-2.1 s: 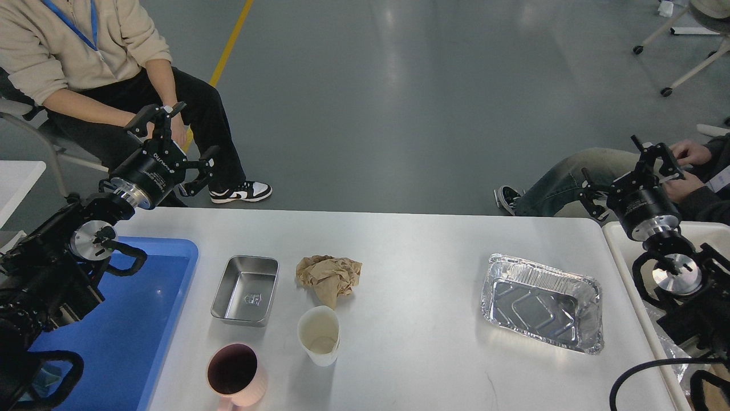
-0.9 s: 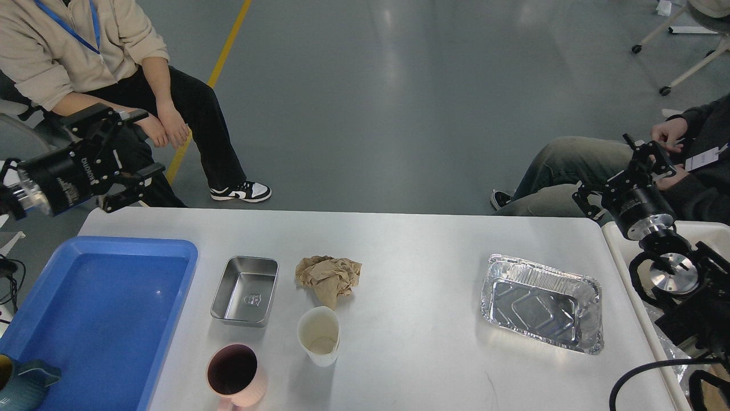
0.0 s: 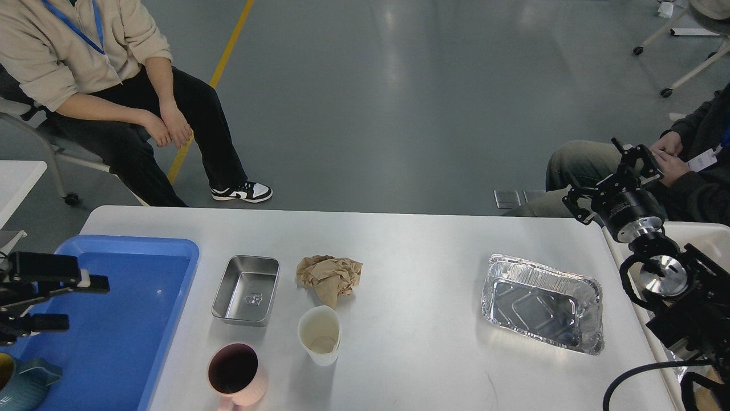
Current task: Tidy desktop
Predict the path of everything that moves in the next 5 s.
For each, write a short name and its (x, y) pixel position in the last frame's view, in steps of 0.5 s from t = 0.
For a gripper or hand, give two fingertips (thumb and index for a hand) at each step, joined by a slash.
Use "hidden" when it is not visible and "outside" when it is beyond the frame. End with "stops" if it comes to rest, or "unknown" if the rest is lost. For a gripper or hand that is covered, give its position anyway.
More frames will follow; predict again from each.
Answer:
pink mug: (236, 378) (236, 378) (236, 378) (237, 379) (231, 370) (158, 279) (94, 220) (74, 290) (81, 366) (86, 378) (97, 379)
hand of person in dark hoodie on the left: (658, 143)/(651, 152) (652, 152)/(646, 161) (641, 158)/(634, 166) (620, 138)/(614, 148) (616, 133)/(609, 142) (625, 136)/(618, 146) (634, 137)/(627, 148) (642, 135)/(634, 144) (643, 140)/(635, 150) (622, 135)/(613, 148) (629, 137)/(620, 150)
hand of person in dark hoodie on the right: (662, 153)/(650, 156) outside outside (612, 149)/(603, 156) (608, 142)/(597, 150) (622, 148)/(611, 156) (637, 154)/(625, 161) (650, 158)/(639, 165) (645, 161)/(635, 168) (624, 153)/(614, 160) (632, 157)/(622, 163)
robot's left gripper: (99, 271)/(61, 308) (204, 335)/(160, 350) (229, 358)/(195, 363) (227, 366)/(220, 367) (208, 375)/(208, 375) (108, 207)/(108, 207) (60, 209)/(60, 210) (36, 281)/(35, 281) (61, 369)/(61, 369) (65, 374)/(60, 375) (98, 361)/(53, 373)

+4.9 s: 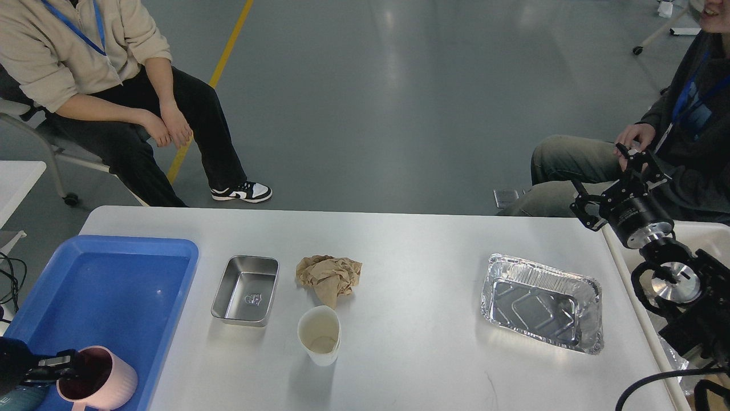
small rectangular steel pan: (245, 290) (245, 290) (245, 290) (245, 290) (245, 290) (245, 290) (245, 290) (245, 290) (245, 290) (233, 283) (191, 251)
hand of person in dark hoodie on the left: (626, 136)/(617, 150) (650, 143)/(641, 153) (645, 146)/(635, 156) (630, 137)/(621, 149) (641, 133)/(630, 145) (642, 130)/(632, 141) (630, 128)/(620, 139) (627, 129)/(616, 140) (634, 129)/(623, 141) (637, 133)/(627, 148) (629, 130)/(619, 143)
hand of person in dark hoodie on the right: (630, 155)/(619, 161) (651, 169)/(640, 175) (645, 168)/(633, 174) (637, 160)/(625, 166) (650, 142)/(635, 151) (643, 140)/(630, 145) (631, 138)/(618, 142) (630, 140)/(616, 142) (638, 144)/(624, 147) (642, 158)/(628, 162) (634, 150)/(622, 156)
robot's left gripper: (96, 364)/(53, 374) (79, 288)/(33, 307) (98, 190)/(64, 219) (97, 196)/(65, 219) outside (56, 227)/(18, 249) (188, 245)/(150, 254) (227, 265)/(191, 268) (230, 279)/(209, 279) (220, 284)/(220, 284) (174, 237)/(174, 237)
robot's right gripper: (616, 140)/(575, 173) (614, 135)/(573, 167) (606, 135)/(566, 168) (605, 135)/(566, 169) (601, 136)/(562, 169) (587, 132)/(548, 165) stops

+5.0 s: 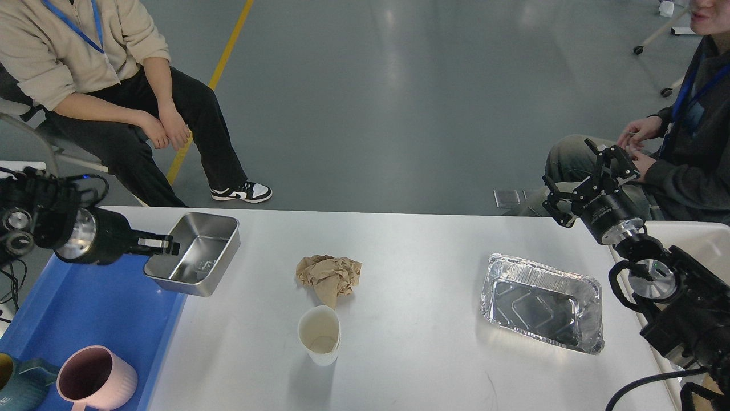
small rectangular steel pan: (193, 253) (146, 187) (83, 239) (96, 267) (102, 294) stops
hand of person in beige top on the left: (163, 129)/(167, 146) (156, 124)/(160, 140) (142, 118)/(151, 136) (139, 114)/(145, 131) (136, 108)/(141, 122) (134, 92)/(144, 110) (132, 37)/(148, 53) (124, 3)/(134, 12) (77, 11)/(83, 25) (64, 1)/(76, 3) (59, 0)/(70, 0)
hand of person in beige top on the right: (169, 135)/(177, 148) (157, 125)/(166, 139) (138, 111)/(150, 128) (127, 98)/(138, 114) (123, 92)/(134, 107) (130, 88)/(145, 106) (164, 51)/(178, 71) (141, 5)/(150, 10) (83, 8)/(75, 27) (74, 1)/(67, 3) (78, 0)/(71, 0)
hand of person in dark hoodie on the left: (628, 130)/(618, 143) (635, 131)/(627, 143) (644, 132)/(636, 144) stops
hand of person in dark hoodie on the right: (634, 151)/(622, 156) (635, 144)/(623, 147) (645, 145)/(632, 151) (649, 147)/(635, 153) (649, 147)/(636, 154) stops
robot's left gripper: (177, 241)/(177, 241) (120, 185)/(120, 185) (61, 244)/(60, 244) (79, 271)/(78, 271) (79, 299)/(75, 300) (91, 275)/(49, 293) (14, 183)/outside (77, 68)/(86, 116) (223, 153)/(235, 195) (242, 160)/(264, 200) (246, 171)/(270, 209)
robot's right gripper: (584, 135)/(546, 169) (582, 133)/(544, 167) (582, 138)/(545, 172) (580, 143)/(543, 177) (580, 144)/(544, 179) (580, 142)/(544, 177) (578, 138)/(541, 172) (578, 136)/(541, 171) (588, 137)/(551, 171) (592, 136)/(554, 170) (588, 133)/(561, 174)

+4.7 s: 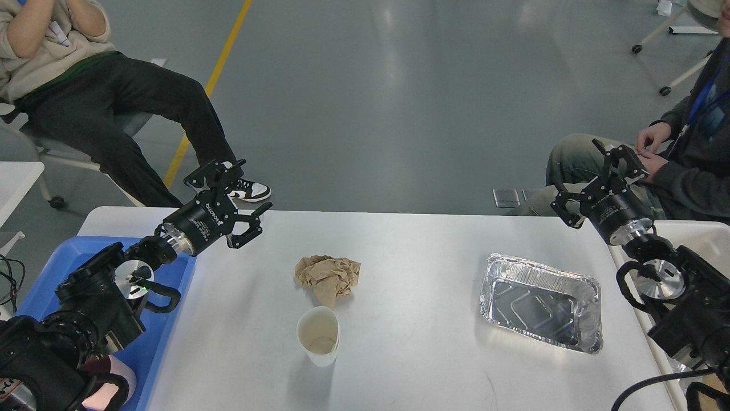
aluminium foil tray: (542, 304) (542, 304) (542, 304) (542, 304) (542, 304) (542, 304) (544, 304) (560, 303) (583, 298) (540, 266) (477, 249)
hand of person in beige top on the left: (50, 0)/(60, 0) (64, 0)/(76, 0) (66, 0)/(78, 0) (53, 0)/(66, 0) (57, 0)/(69, 0) (62, 0)/(73, 0) (54, 0)/(64, 0) (57, 0)/(68, 0) (62, 0)/(74, 0) (66, 0)/(77, 0) (38, 0)/(44, 0)
hand of person in beige top on the right: (70, 0)/(63, 0) (83, 0)/(76, 0) (87, 0)/(79, 0) (72, 2)/(63, 0) (72, 2)/(65, 0) (85, 0)/(76, 0) (76, 0)/(68, 0) (79, 0)/(70, 0) (86, 0)/(77, 0) (80, 2)/(73, 0) (48, 5)/(43, 0)
hand of person in dark hoodie on the right: (647, 153)/(634, 158) (644, 151)/(633, 155) (644, 150)/(634, 155) (644, 151)/(634, 155) (644, 152)/(634, 155) (644, 151)/(634, 155) (645, 150)/(634, 155) (648, 147)/(633, 153) (652, 144)/(631, 151) (646, 139)/(624, 148) (632, 136)/(614, 145)
robot's left gripper: (245, 163)/(269, 202) (250, 174)/(274, 212) (262, 180)/(288, 217) (262, 189)/(287, 225) (259, 196)/(284, 231) (257, 200)/(282, 235) (253, 201)/(278, 237) (252, 200)/(277, 236) (253, 199)/(278, 235) (253, 197)/(277, 233) (212, 192)/(238, 227)
robot's right gripper: (590, 136)/(553, 170) (593, 170)/(587, 214) (714, 259)/outside (691, 288)/outside (599, 286)/(636, 313) (578, 299)/(607, 317) (587, 308)/(587, 308) (582, 300)/(582, 300) (627, 287)/(627, 287) (577, 254)/(577, 254) (515, 242)/(515, 242)

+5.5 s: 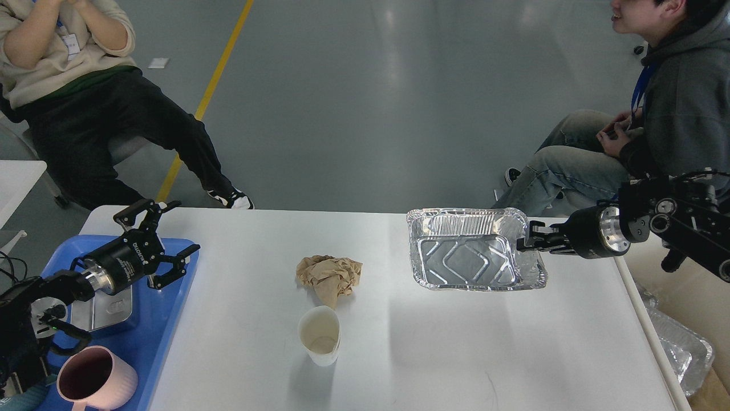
white paper cup: (319, 336) (319, 336) (319, 336) (319, 336) (319, 336) (319, 336) (310, 323) (291, 275) (361, 223) (438, 178) (470, 222)
hand of person in beige top on the left: (56, 0)/(66, 0) (88, 0)/(99, 0) (54, 2)/(62, 0) (52, 0)/(61, 0) (48, 0)/(57, 0) (58, 0)/(68, 0) (49, 0)/(56, 0) (53, 0)/(60, 0) (60, 0)/(69, 0) (66, 0)/(76, 0) (65, 0)/(75, 0)
hand of person in beige top on the right: (70, 0)/(65, 0) (100, 0)/(97, 0) (63, 4)/(61, 0) (70, 1)/(63, 0) (61, 2)/(57, 0) (72, 0)/(67, 0) (60, 1)/(56, 0) (64, 0)/(60, 0) (74, 0)/(69, 0) stops
hand of person in dark hoodie on the left: (613, 121)/(602, 130) (602, 115)/(592, 126) (610, 118)/(600, 127) (607, 122)/(598, 131) (605, 118)/(595, 128) outside outside outside outside (591, 58)/(575, 66) (560, 57)/(547, 66)
hand of person in dark hoodie on the right: (616, 127)/(599, 135) (605, 122)/(586, 129) (611, 123)/(595, 130) (608, 128)/(592, 135) (610, 126)/(594, 134) (637, 146)/(623, 152) outside outside outside (631, 157)/(631, 178) (609, 148)/(607, 167)
robot's left gripper: (171, 199)/(186, 240) (126, 172)/(121, 221) (61, 201)/(39, 251) (259, 271)/(220, 286) (315, 310)/(279, 315) (319, 323)/(306, 323) (305, 331)/(305, 331) (279, 257)/(279, 257) (325, 161)/(325, 161) (436, 173)/(436, 173) (457, 214)/(457, 214)

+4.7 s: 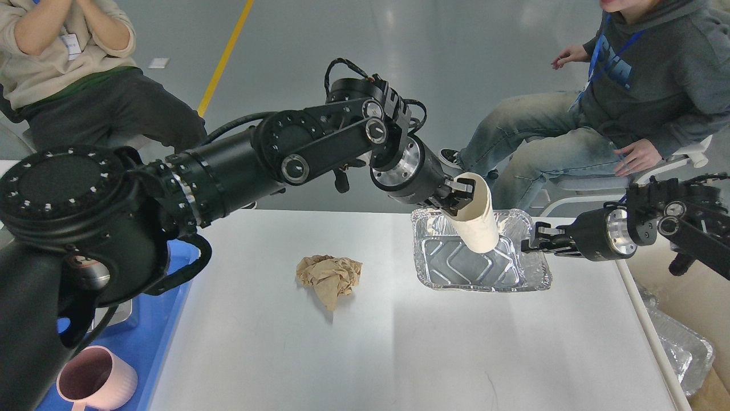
white paper cup: (471, 213) (470, 228) (485, 234) (493, 231) (497, 234) (501, 239) (506, 245) (507, 249) (504, 251) stops
hand of person in beige top on the left: (65, 0)/(75, 0) (65, 0)/(75, 0) (64, 0)/(74, 0) (67, 0)/(77, 0) (80, 34)/(89, 38) (95, 78)/(102, 85) (109, 118)/(115, 129) stops
hand of person in beige top on the right: (79, 0)/(74, 0) (80, 0)/(74, 0) (79, 0)/(73, 0) (88, 0)/(80, 0) (95, 33)/(89, 40) (101, 75)/(97, 90) (107, 114)/(105, 137) stops
hand of person in dark hoodie on the left: (567, 58)/(553, 66) (554, 56)/(542, 65) (554, 79)/(546, 88) (546, 93)/(539, 103) (541, 98)/(534, 108) (537, 100)/(530, 110) (534, 101)/(527, 112) (530, 105)/(522, 119) stops
hand of person in dark hoodie on the right: (616, 152)/(616, 172) (604, 145)/(600, 162) (558, 100)/(551, 109) (543, 102)/(535, 108) (539, 107)/(531, 112) (537, 110)/(529, 114) (534, 112)/(526, 116) (533, 113)/(526, 117) (536, 109)/(528, 115) stops
robot's left gripper: (452, 200)/(452, 200) (453, 222)/(452, 223) (486, 229)/(439, 235) (497, 220)/(450, 228) (494, 222)/(447, 229) (494, 222)/(447, 229) (520, 183)/(471, 198) (448, 147)/(404, 164) (248, 167)/(207, 187) (38, 146)/(26, 193) (89, 179)/(63, 219)

